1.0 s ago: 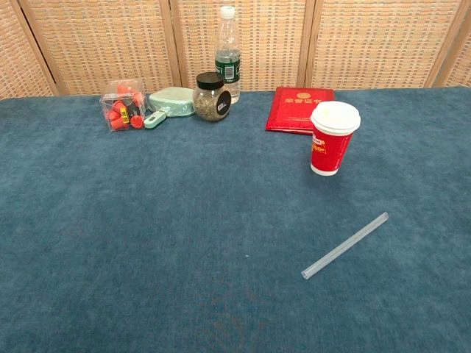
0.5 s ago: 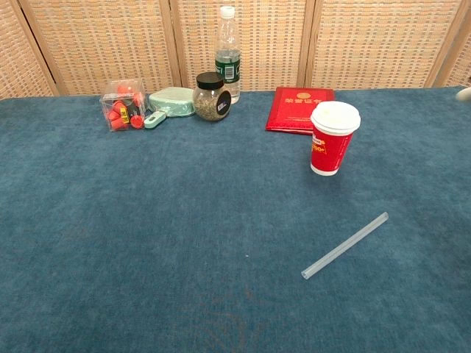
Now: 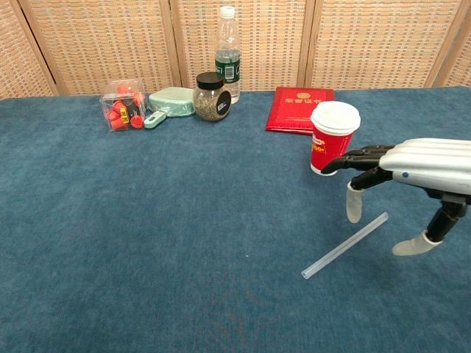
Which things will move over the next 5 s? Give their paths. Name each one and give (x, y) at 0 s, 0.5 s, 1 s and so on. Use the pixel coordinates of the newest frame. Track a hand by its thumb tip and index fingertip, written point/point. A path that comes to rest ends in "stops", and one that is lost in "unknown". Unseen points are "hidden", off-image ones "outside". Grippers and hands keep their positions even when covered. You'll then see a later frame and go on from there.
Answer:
translucent plastic straw: (345, 246) (345, 246) (345, 246) (345, 246) (350, 245) (343, 232) (343, 102) (339, 31) (296, 21) (290, 43) (295, 53)
five-fingered robot hand: (393, 251)/(354, 221) (336, 252)/(314, 235) (334, 263)/(315, 247) (336, 272)/(322, 260) (329, 269)/(324, 260) (313, 252)/(313, 245) (315, 96)/(315, 89) (322, 0)/(322, 0) (279, 1)/(282, 0) (267, 9)/(271, 4) (273, 27)/(278, 21)

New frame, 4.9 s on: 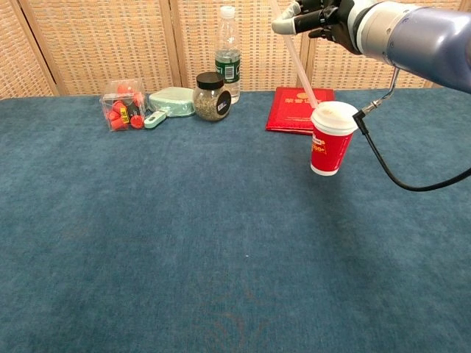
translucent plastic straw: (294, 53) (297, 55) (300, 58) (305, 65) (304, 64) (304, 63) (307, 65) (311, 74) (317, 88) (321, 97) (324, 111)
five-fingered robot hand: (272, 26)/(277, 21) (276, 30)/(280, 24) (277, 34)/(283, 28) (282, 41)/(287, 35) (284, 40)/(289, 34) (286, 39)/(291, 34) (289, 40)/(294, 35) (293, 50)/(298, 44) (299, 66)/(303, 60) (302, 79)/(304, 73) (299, 81)/(298, 67)

